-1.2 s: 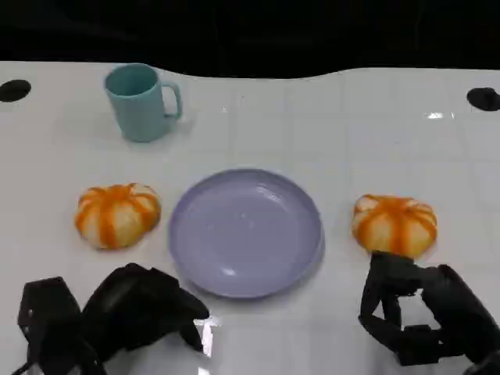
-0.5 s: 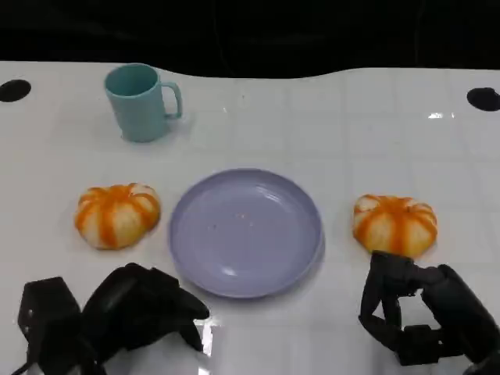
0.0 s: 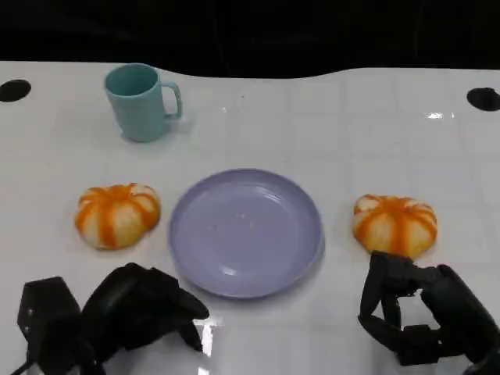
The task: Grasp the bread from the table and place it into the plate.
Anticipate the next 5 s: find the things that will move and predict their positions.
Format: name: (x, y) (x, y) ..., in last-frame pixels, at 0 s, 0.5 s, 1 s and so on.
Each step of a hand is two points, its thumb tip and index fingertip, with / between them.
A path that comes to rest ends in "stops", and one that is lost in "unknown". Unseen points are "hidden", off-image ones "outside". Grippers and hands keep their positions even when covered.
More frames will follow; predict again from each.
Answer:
orange striped bread roll: (395, 227) (395, 227) (395, 227) (395, 227) (395, 227) (395, 227) (394, 226) (393, 225) (391, 218) (381, 208) (343, 193)
right robot hand: (359, 316)/(362, 315) (353, 300)/(352, 297) (359, 296)/(348, 272) (376, 284)/(355, 217) (382, 276)/(360, 206) (388, 269)/(365, 195) (393, 263)/(369, 188) (389, 261)/(371, 195) (380, 250)/(369, 198) (369, 242)/(363, 194) (335, 228)/(324, 178)

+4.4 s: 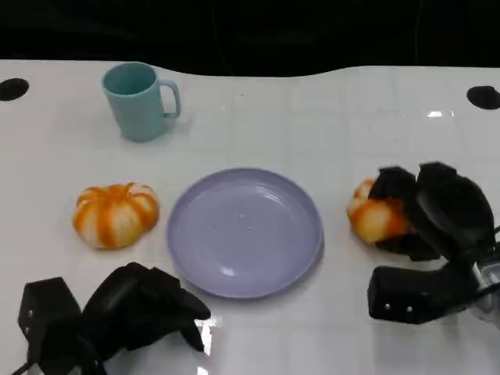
orange striped bread roll: (389, 211) (350, 196) (312, 180) (277, 193) (254, 214) (247, 225) (244, 237) stops
right robot hand: (376, 245)/(370, 197) (342, 231)/(332, 181) (308, 217)/(294, 166) (277, 227)/(256, 179) (257, 246)/(229, 196) (254, 251)/(224, 190) (261, 258)/(231, 194) (279, 272)/(253, 220) (304, 282)/(289, 257) (324, 308)/(328, 300) (342, 337)/(350, 331)

